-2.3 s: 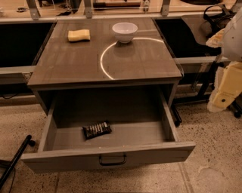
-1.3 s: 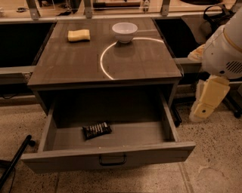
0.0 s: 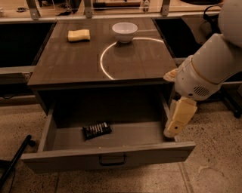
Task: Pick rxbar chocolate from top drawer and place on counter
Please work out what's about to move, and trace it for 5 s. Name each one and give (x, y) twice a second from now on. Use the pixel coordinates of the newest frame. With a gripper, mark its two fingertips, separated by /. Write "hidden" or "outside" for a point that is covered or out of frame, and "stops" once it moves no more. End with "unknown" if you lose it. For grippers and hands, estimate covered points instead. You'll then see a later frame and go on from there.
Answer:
robot gripper with yellow fingers: (167, 135)/(164, 78) (156, 136)/(155, 83) (144, 137)/(146, 88) (136, 138)/(140, 91) (133, 139)/(136, 94) (128, 142)/(130, 98) (121, 140)/(123, 100) (116, 139)/(118, 100) (112, 141)/(113, 103) (106, 144)/(107, 107) (101, 147)/(100, 110)

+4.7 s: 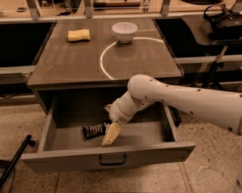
black rxbar chocolate bar: (97, 130) (97, 131) (97, 133) (96, 133) (96, 134) (96, 135) (96, 136) (102, 130) (109, 123) (116, 111) (115, 111)
grey drawer with black handle: (109, 130) (109, 131) (109, 132) (109, 132) (109, 133) (109, 133) (109, 134) (109, 136) stops
robot gripper with yellow fingers: (104, 145)/(105, 108) (100, 147)/(99, 110) (97, 149)/(97, 113) (96, 151)/(95, 115) (96, 152)/(95, 118) (95, 150)/(94, 122) (94, 142)/(92, 129) (99, 135)/(98, 122) (105, 128)/(104, 115) (111, 117)/(110, 104) (111, 117)/(109, 104)

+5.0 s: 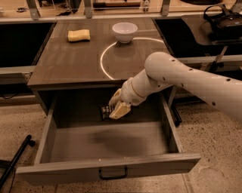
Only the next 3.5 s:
black rxbar chocolate bar: (115, 111) (115, 97) (113, 78) (116, 59) (119, 49) (123, 47) (128, 62) (128, 62)
robot gripper with yellow fingers: (111, 117)/(109, 104) (110, 103)/(108, 89) (109, 84)/(107, 68) (111, 64)/(110, 50) (114, 54)/(114, 41) (118, 51)/(119, 39) (119, 58)/(123, 36) (126, 61)/(133, 26)

